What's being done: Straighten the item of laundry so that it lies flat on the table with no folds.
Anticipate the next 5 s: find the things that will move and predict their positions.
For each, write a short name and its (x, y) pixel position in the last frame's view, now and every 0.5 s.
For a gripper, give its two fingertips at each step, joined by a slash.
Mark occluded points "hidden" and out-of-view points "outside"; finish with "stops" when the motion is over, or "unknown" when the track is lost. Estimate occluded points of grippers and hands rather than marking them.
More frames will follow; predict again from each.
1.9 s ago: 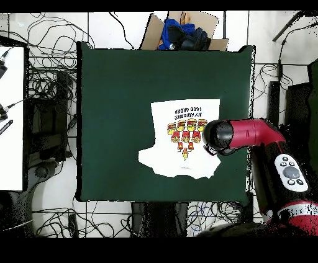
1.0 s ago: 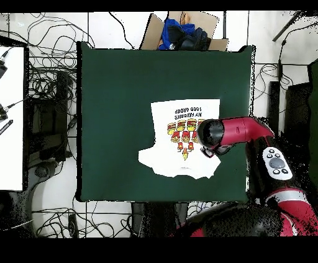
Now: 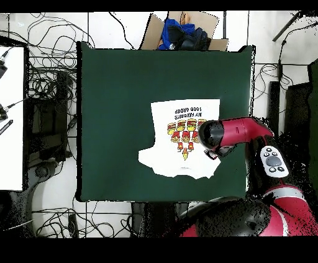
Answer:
gripper: (215, 157)/(221, 150) (213, 160)/(219, 154) (214, 160)/(219, 154) (216, 158)/(218, 155) (217, 157)/(217, 157) (218, 159)/(218, 159) (225, 163)/(225, 163) (230, 166)/(230, 166) (231, 170)/(231, 170) (229, 169)/(229, 169) (221, 163)/(221, 163)

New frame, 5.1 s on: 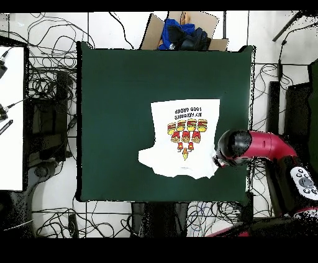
gripper: (220, 162)/(220, 162) (216, 160)/(216, 160) (216, 159)/(216, 159) (215, 159)/(215, 159) (211, 159)/(211, 159) stops

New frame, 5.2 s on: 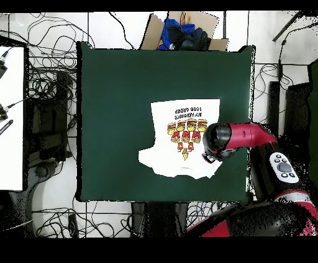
white printed T-shirt: (183, 140) (183, 140) (183, 140) (184, 140) (185, 140) (188, 141) (192, 141) stops
gripper: (212, 159)/(212, 159) (212, 159)/(212, 159) (212, 159)/(212, 159) (213, 159)/(213, 159) (216, 158)/(216, 158) (225, 157)/(225, 157) (229, 156)/(229, 156) (224, 167)/(224, 167) (221, 171)/(221, 171) (221, 170)/(221, 170) (221, 164)/(221, 164)

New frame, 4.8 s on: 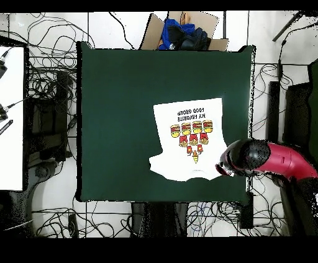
gripper: (222, 168)/(222, 168) (220, 160)/(220, 160) (221, 155)/(221, 155) (227, 155)/(227, 155) (231, 155)/(231, 155) (229, 156)/(229, 156) (229, 156)/(229, 156) (231, 156)/(231, 156) (234, 157)/(234, 157) (237, 157)/(237, 157) (237, 157)/(237, 157)

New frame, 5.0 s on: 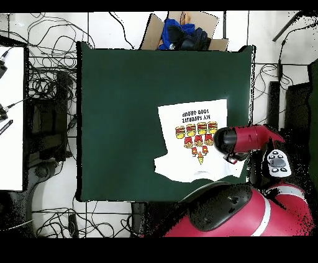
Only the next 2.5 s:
gripper: (237, 157)/(237, 157) (238, 157)/(238, 157) (240, 155)/(240, 155) (242, 152)/(242, 152) (242, 151)/(242, 151) (254, 148)/(254, 148)

